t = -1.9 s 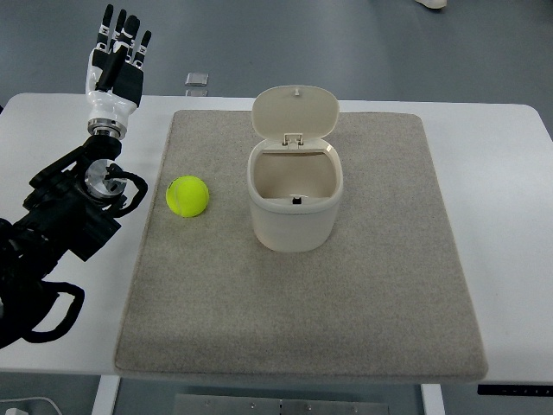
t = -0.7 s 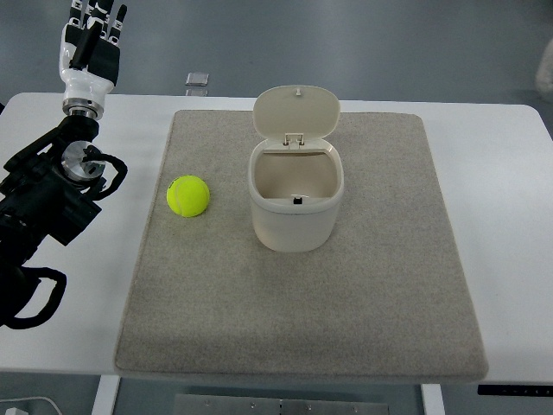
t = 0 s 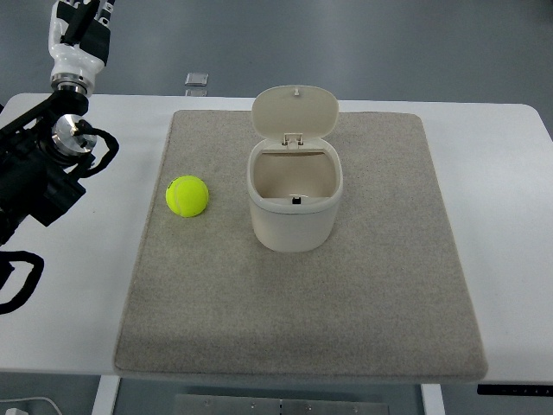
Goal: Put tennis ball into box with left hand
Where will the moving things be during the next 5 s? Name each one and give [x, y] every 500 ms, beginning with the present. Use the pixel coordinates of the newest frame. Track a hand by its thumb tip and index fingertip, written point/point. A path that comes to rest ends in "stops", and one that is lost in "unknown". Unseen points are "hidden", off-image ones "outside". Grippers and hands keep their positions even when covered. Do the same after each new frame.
black and white robot hand: [100, 0]/[71, 0] [179, 1]/[143, 0] [182, 52]/[169, 1] [175, 102]/[179, 43] [166, 151]/[185, 93] [162, 173]/[188, 117] [162, 191]/[188, 136] [169, 198]/[195, 143] [179, 206]/[206, 151] [185, 212]/[212, 158] [188, 217]/[217, 161]

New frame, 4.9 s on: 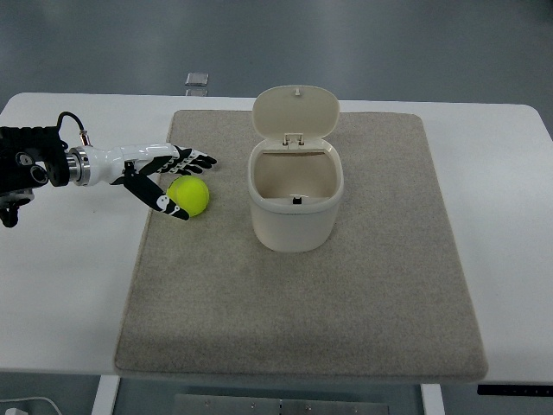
yellow tennis ball: [188, 196] [188, 196] [188, 196] [186, 195] [185, 195] [184, 196] [179, 95] hidden [314, 0] [332, 55] [301, 115]
black and white robot hand: [188, 217]/[216, 162] [190, 216]/[218, 160] [192, 214]/[220, 157] [190, 215]/[216, 170] [188, 215]/[211, 182] [191, 215]/[209, 189] [191, 106]/[198, 77] outside [309, 0]/[353, 0] [329, 77]/[377, 43] [303, 133]/[337, 106]

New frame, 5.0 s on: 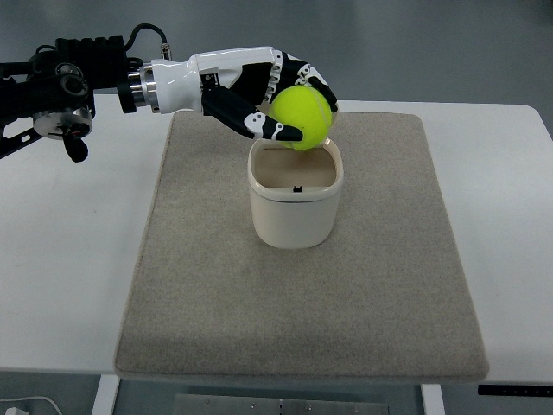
yellow tennis ball: [300, 118] [301, 145] [299, 169] [288, 173] [278, 173] [288, 170] [298, 166] [310, 164] [302, 156] [291, 171] [283, 196]
black and white robot hand: [302, 136]/[335, 109] [301, 163]/[336, 137] [299, 188]/[335, 162] [288, 191]/[322, 166] [280, 191]/[310, 165] [291, 188]/[317, 162] [302, 184]/[328, 156] [314, 184]/[342, 153] [306, 177]/[334, 144] [297, 179]/[330, 127] [302, 176]/[348, 87]

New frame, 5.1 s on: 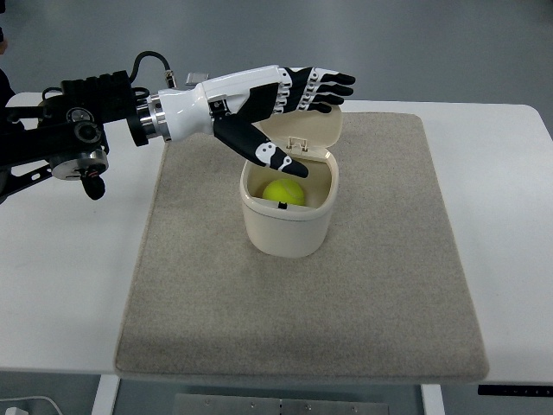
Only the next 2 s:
black and white robot hand: [307, 173]/[354, 80] [189, 4]/[152, 2] [156, 8]/[120, 0] [149, 26]/[123, 8] [111, 20]/[86, 2]

